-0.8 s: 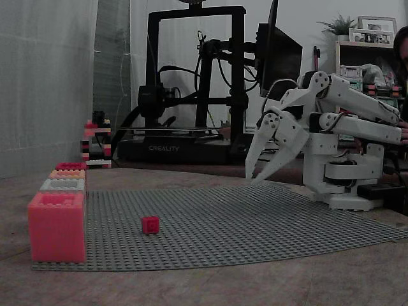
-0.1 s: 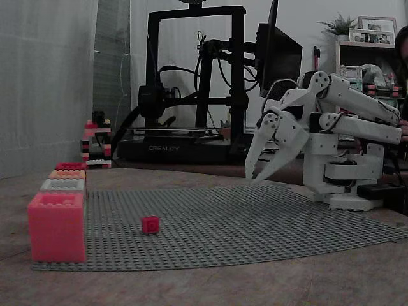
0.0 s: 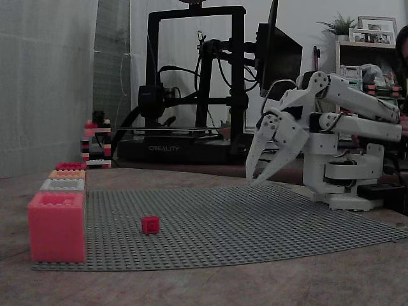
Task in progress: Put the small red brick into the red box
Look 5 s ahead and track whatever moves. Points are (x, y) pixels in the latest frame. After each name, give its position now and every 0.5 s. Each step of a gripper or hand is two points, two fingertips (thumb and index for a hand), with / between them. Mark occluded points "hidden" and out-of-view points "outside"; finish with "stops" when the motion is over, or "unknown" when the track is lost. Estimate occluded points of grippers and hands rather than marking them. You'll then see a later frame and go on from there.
small red brick: (150, 225) (150, 225) (150, 225) (150, 225) (150, 225) (150, 225) (152, 225) (127, 184) (84, 117) (81, 132) (78, 147)
human hand: (401, 118)/(401, 124) (387, 93)/(384, 98) (376, 94)/(372, 99) (373, 96)/(369, 102) (370, 98)/(367, 104) (369, 100)/(365, 106) (369, 101)/(364, 106) (366, 102)/(362, 107) (362, 104)/(358, 109) (363, 103)/(358, 107) (363, 102)/(358, 106)
gripper: (250, 184)/(250, 184) (217, 129)/(213, 127) (189, 169)/(164, 166) (171, 197)/(145, 197) (168, 212)/(144, 214) (163, 225)/(140, 228) (159, 230)/(148, 231) (143, 210)/(134, 209) (84, 123)/(79, 118) (83, 137)/(79, 132) (80, 162)/(76, 157)

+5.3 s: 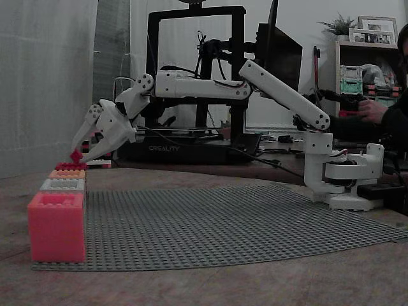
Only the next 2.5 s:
human hand: (363, 101)/(358, 105) (367, 98)/(362, 102) (379, 99)/(375, 103) (398, 109)/(396, 113) (402, 122)/(400, 129) (400, 125)/(400, 132)
gripper: (77, 162)/(73, 157) (74, 164)/(67, 154) (85, 121)/(85, 121) (208, 162)/(208, 162) (244, 184)/(244, 184) (252, 185)/(252, 185)

